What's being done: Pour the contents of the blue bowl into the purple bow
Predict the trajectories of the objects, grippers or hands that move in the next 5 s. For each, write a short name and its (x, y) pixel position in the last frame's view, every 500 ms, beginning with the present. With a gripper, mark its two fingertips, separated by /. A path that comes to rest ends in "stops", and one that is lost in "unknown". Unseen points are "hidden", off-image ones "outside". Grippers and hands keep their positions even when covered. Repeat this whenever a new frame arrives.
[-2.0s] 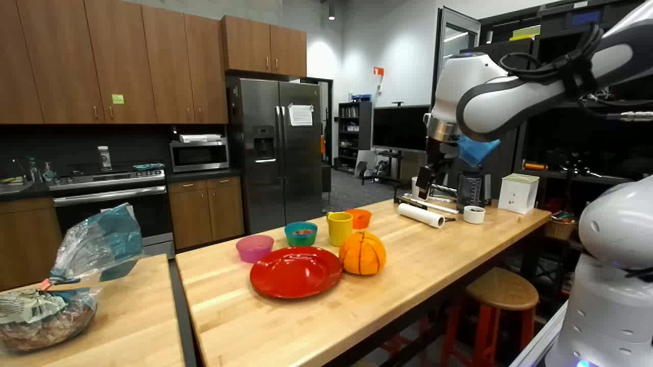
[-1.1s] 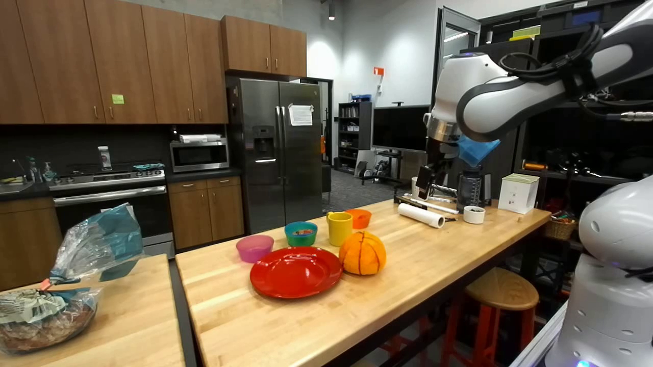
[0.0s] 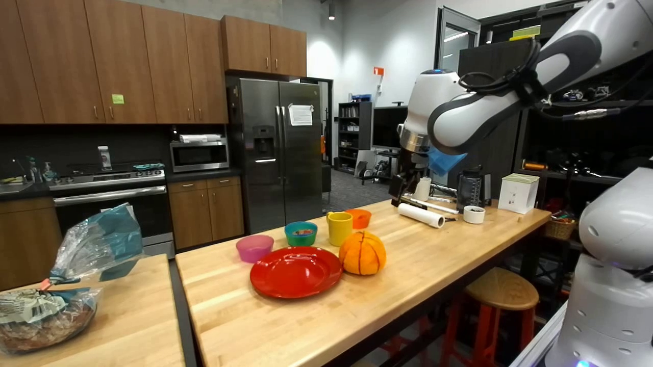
gripper: (410, 194)/(395, 206) (390, 196)/(375, 209) (389, 197)/(374, 209) (384, 198)/(369, 210) (356, 192)/(341, 202) (334, 192)/(318, 201) (325, 199)/(310, 207) (321, 205)/(306, 213) (319, 213)/(304, 222) (317, 222)/(301, 229) (316, 222)/(299, 229)

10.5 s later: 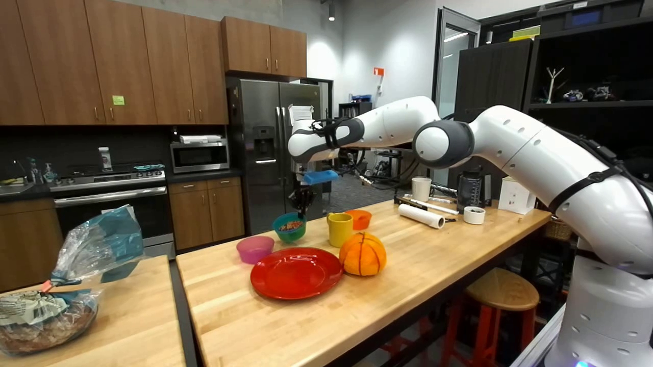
teal blue bowl: (289, 226) (285, 224) (281, 222) (278, 220) (275, 220) (271, 220) (270, 220) (268, 219) stops
brown nut mix: (291, 227) (287, 226) (283, 224) (279, 222) (274, 223) (270, 223) (269, 224) (268, 225) stops
gripper: (303, 217)/(302, 217) (297, 210)/(295, 210) (292, 206)/(290, 206) (291, 207)/(290, 208) (286, 206)/(285, 207) (282, 205)/(281, 206) (279, 203)/(278, 205) (277, 202)/(276, 203) (275, 203)/(274, 204) (273, 200)/(272, 202) (270, 198)/(269, 200)

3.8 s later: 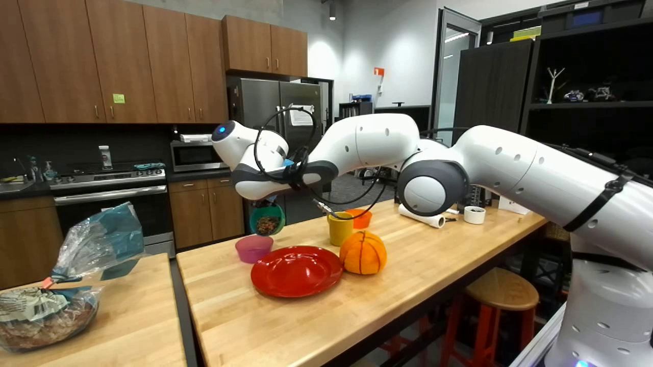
brown nut mix: (267, 225) (266, 226) (264, 226) (262, 226) (261, 228) (259, 230) (257, 233) (256, 238) (255, 242) (254, 246) (253, 249)
gripper: (276, 203)/(275, 205) (273, 202)/(273, 204) (271, 199)/(270, 201) (269, 198)/(268, 200) (268, 199)/(267, 201) (267, 198)/(266, 199) (267, 198)/(266, 199) (267, 198)/(266, 199) (265, 194)/(265, 196) stops

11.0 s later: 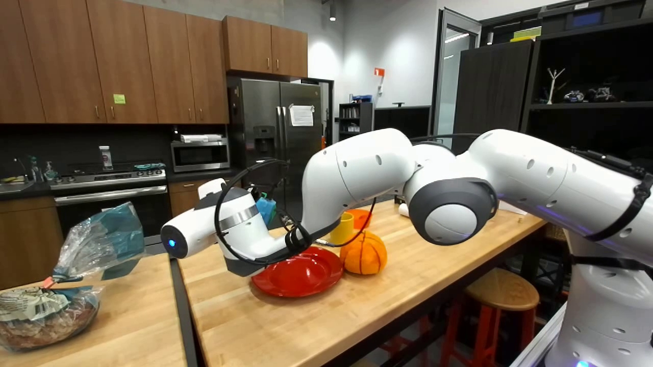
teal blue bowl: (258, 213) (259, 202) (263, 183) (272, 183) (286, 195) (294, 208) (298, 221) (295, 229) stops
gripper: (262, 194)/(261, 195) (261, 186)/(261, 188) (264, 165)/(263, 167) (281, 166)/(280, 167) (295, 181)/(294, 182) (304, 195)/(304, 196) (308, 212)/(307, 213) (306, 220)/(305, 220) (308, 216)/(303, 218) (309, 205)/(297, 209) (314, 201)/(302, 206)

